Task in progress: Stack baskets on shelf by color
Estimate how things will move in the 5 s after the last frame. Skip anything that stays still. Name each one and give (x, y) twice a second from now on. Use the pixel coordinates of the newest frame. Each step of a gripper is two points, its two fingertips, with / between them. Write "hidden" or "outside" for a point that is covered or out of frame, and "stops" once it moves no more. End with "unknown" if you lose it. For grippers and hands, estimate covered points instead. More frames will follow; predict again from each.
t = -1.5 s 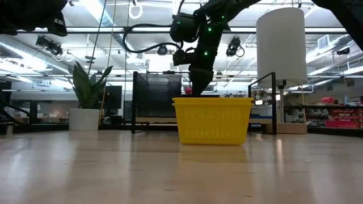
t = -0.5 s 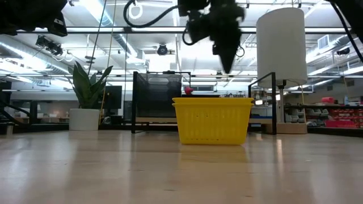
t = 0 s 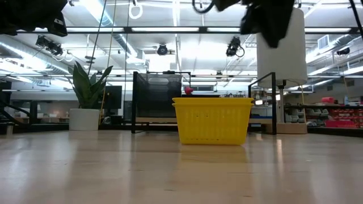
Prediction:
yellow plastic basket: (213, 124) (213, 124) (213, 124) (213, 124) (213, 124) (213, 124) (213, 124) (213, 124) (213, 124) (215, 124) (220, 124)
yellow plastic basket: (213, 118) (213, 118) (213, 118) (213, 118) (213, 118) (213, 118) (213, 118) (213, 118) (213, 118) (215, 118) (220, 118)
yellow plastic basket: hidden hidden hidden hidden hidden hidden (343, 46) (252, 49) (219, 69) (217, 91) (220, 108)
robot's right gripper: (282, 39)/(276, 49) outside outside outside outside outside (332, 71)/(332, 71) (249, 55)/(249, 55) (217, 63)/(217, 63) (205, 83)/(205, 83) (204, 97)/(204, 98)

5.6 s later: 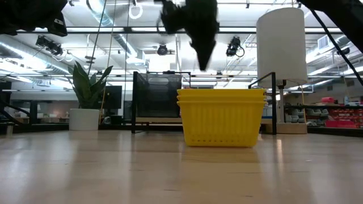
yellow plastic basket: (221, 124) (221, 124) (224, 125) (225, 124) (225, 124) (231, 112) (241, 92) (244, 80) (242, 87) (241, 97) (243, 105)
yellow plastic basket: (221, 118) (221, 118) (224, 118) (225, 117) (225, 117) (231, 106) (242, 87) (244, 76) (242, 84) (241, 93) (243, 103)
yellow plastic basket: (221, 112) (221, 112) (224, 112) (225, 111) (225, 111) (231, 100) (242, 82) (244, 72) (242, 80) (241, 90) (243, 100)
robot's right gripper: (204, 68)/(205, 72) (195, 55)/(195, 60) (211, 105)/(209, 108) (209, 97)/(207, 97) (204, 106)/(203, 107) (223, 125)/(222, 124) (234, 82)/(234, 82) (239, 67)/(239, 67) (235, 76)/(235, 76) (237, 88)/(237, 88) (236, 91)/(235, 89)

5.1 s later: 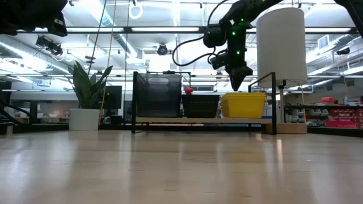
robot's right gripper: (234, 91)/(233, 89) (230, 98)/(229, 96) (218, 95)/(217, 92) (226, 44)/(227, 44) (245, 30)/(245, 32) (267, 36)/(266, 38) (286, 45)/(284, 48) (287, 48)/(285, 50) (283, 50)/(281, 51) stops

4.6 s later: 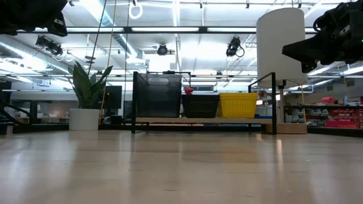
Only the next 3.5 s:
robot's left gripper: outside outside (78, 17)/(76, 15) (85, 22)/(84, 21) stops

